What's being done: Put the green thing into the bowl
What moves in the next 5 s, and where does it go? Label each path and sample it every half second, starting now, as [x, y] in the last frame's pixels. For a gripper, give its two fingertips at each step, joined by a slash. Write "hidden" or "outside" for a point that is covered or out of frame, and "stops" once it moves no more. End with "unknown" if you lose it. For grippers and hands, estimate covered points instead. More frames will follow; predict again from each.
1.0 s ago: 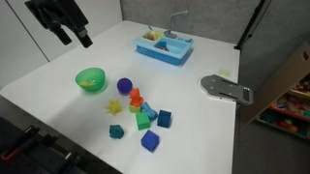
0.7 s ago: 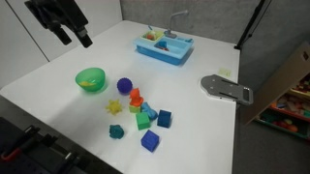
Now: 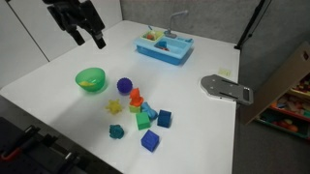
dark teal-green toy: [116, 131] [116, 131] [116, 131] [116, 131] [116, 131] [116, 131] [116, 131] [116, 131] [117, 129] [117, 125] [112, 111]
gripper: [102, 49]/[84, 46] [107, 71]/[89, 65] [112, 103]/[92, 93] [118, 120]/[99, 108] [118, 121]/[98, 110] [121, 125]/[100, 116] [122, 131]/[102, 123] [127, 133]/[108, 126] [125, 132]/[109, 126] [123, 128]/[113, 125] [118, 112]/[108, 110]

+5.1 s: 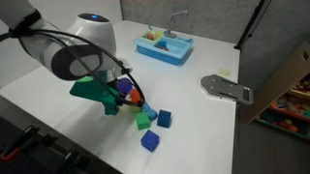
dark teal-green toy: [111, 109] [104, 90] [101, 84] [97, 81] [91, 73] [90, 71] [93, 76] [95, 78] stops
gripper: [116, 109]/[107, 107] [108, 88]/[98, 86] [106, 86]/[96, 83] [100, 82]/[90, 80] [94, 72]/[84, 71] [95, 71]/[86, 70] [97, 76]/[86, 76] [99, 73]/[82, 72] [98, 63]/[80, 63] [97, 51]/[78, 49] [80, 25]/[58, 20]

